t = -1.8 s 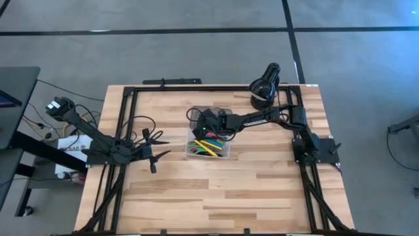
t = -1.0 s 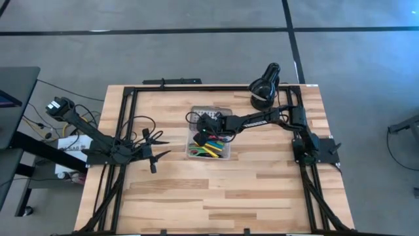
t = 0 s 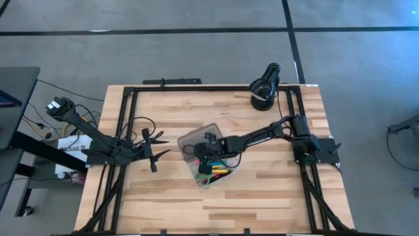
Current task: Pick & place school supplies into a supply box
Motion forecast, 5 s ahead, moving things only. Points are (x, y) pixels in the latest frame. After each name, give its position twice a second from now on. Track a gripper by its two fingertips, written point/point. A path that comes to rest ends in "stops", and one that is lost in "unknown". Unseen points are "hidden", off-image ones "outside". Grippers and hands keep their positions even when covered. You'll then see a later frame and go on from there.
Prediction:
clear plastic supply box with gray lid: (208, 156) (209, 168) (209, 175) (209, 175) (209, 175) (209, 175) (209, 175) (209, 175) (208, 175) (206, 175) (203, 175)
robot's left gripper: (169, 142)/(171, 149) (169, 143)/(170, 149) (168, 146)/(169, 153) (168, 150)/(168, 156) (172, 149)/(172, 155) (177, 150)/(177, 156) (178, 150)/(178, 156) (178, 150)/(178, 156) (178, 152)/(178, 158) (178, 153)/(178, 160) (176, 156)/(176, 162)
robot's right gripper: (199, 156)/(199, 152) (201, 175)/(201, 171) (202, 176)/(202, 171) (226, 186)/(227, 182) (237, 196)/(239, 192) (239, 189)/(241, 186) (240, 185)/(242, 182) (238, 186)/(241, 183) (239, 182)/(241, 178) (235, 177)/(237, 174) (233, 171)/(235, 167)

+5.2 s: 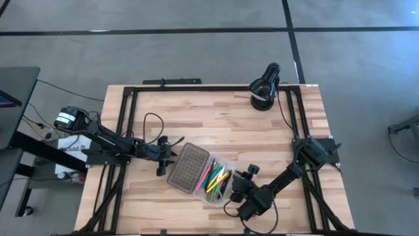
clear plastic supply box with gray lid: (202, 175) (202, 175) (202, 175) (203, 176) (204, 177) (206, 179) (212, 183) stops
robot's left gripper: (176, 157)/(176, 163) (176, 155)/(176, 161) (176, 156)/(176, 162) (178, 159)/(178, 165) (183, 164)/(181, 170) (189, 171)/(186, 178) (203, 180)/(201, 186) (210, 181)/(208, 188) (212, 178)/(209, 185) (213, 179)/(210, 186) (221, 180)/(219, 186)
robot's right gripper: (234, 172)/(236, 169) (237, 176)/(239, 172) (238, 178)/(241, 174) (234, 182)/(236, 178) (231, 183)/(233, 179) (231, 182)/(233, 178) (229, 180)/(231, 176) (230, 180)/(232, 176) (228, 174)/(230, 170) stops

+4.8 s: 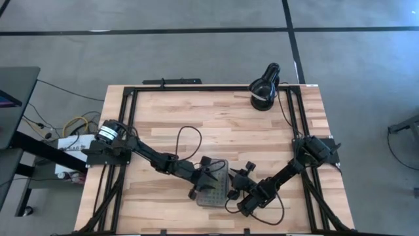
clear plastic supply box with gray lid: (213, 183) (214, 179) (215, 174) (217, 170) (209, 171) (205, 171) (205, 174) stops
robot's left gripper: (217, 180)/(215, 187) (221, 176)/(219, 183) (222, 167)/(220, 174) (222, 168)/(220, 174) (215, 169)/(213, 175) (211, 169)/(209, 175) (216, 174)/(214, 181) (215, 172)/(214, 178) (192, 162)/(192, 169) (187, 169)/(186, 176) (187, 167)/(186, 174)
robot's right gripper: (228, 170)/(230, 167) (229, 171)/(231, 168) (232, 178)/(234, 174) (235, 187)/(237, 183) (231, 186)/(233, 182) (230, 187)/(231, 183) (229, 187)/(231, 183) (229, 187)/(231, 183) (230, 187)/(231, 182) (228, 185)/(230, 180) (225, 188)/(227, 184)

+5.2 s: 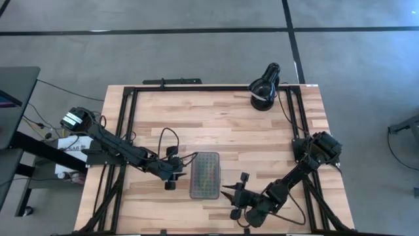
clear plastic supply box with gray lid: (205, 176) (205, 176) (206, 176) (208, 176) (208, 176) (208, 176) (209, 177) (210, 174) (211, 169) stops
robot's left gripper: (186, 167)/(186, 174) (188, 168)/(188, 174) (192, 169)/(192, 175) (194, 168)/(193, 175) (193, 168)/(193, 175) (193, 168)/(193, 175) (195, 168)/(194, 175) stops
robot's right gripper: (221, 190)/(222, 185) (218, 193)/(219, 188) (218, 195)/(219, 190) (219, 195)/(219, 191) (223, 194)/(223, 189) (223, 194)/(223, 189) (220, 200)/(221, 195) (220, 198)/(221, 193) (222, 191)/(223, 186) (224, 187)/(226, 182) (225, 186)/(227, 182)

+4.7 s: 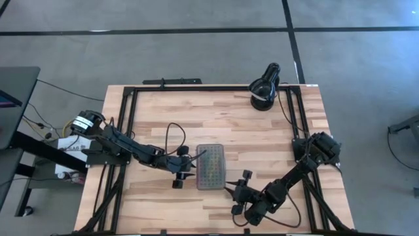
clear plastic supply box with gray lid: (211, 167) (212, 167) (212, 167) (212, 167) (212, 167) (212, 167) (212, 167) (217, 166) stops
robot's left gripper: (196, 168)/(195, 174) (197, 168)/(196, 174) (192, 162)/(191, 169) (207, 161)/(207, 168) (214, 159)/(214, 166) (214, 159)/(214, 166) (213, 160)/(212, 167) (213, 160)/(213, 166) (220, 161)/(219, 168) stops
robot's right gripper: (225, 186)/(226, 182) (227, 187)/(228, 182) (233, 188)/(235, 184) (234, 187)/(236, 182) (234, 187)/(236, 182) (235, 187)/(236, 183) (234, 187)/(236, 183) (234, 187)/(236, 183) (235, 189)/(237, 185) stops

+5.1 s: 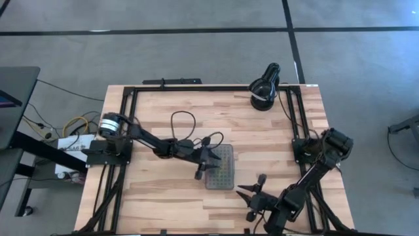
robot's left gripper: (221, 160)/(220, 167) (217, 156)/(216, 165) (214, 138)/(216, 146) (206, 122)/(210, 129) (212, 127)/(215, 134) (210, 130)/(211, 138) (198, 131)/(199, 138) (196, 125)/(198, 132) (198, 130)/(199, 138) stops
robot's right gripper: (236, 190)/(238, 186) (243, 173)/(243, 169) (255, 155)/(256, 150) (269, 141)/(270, 136) (274, 134)/(275, 129) (266, 145)/(266, 140) (263, 142)/(263, 137) (262, 136)/(262, 132) stops

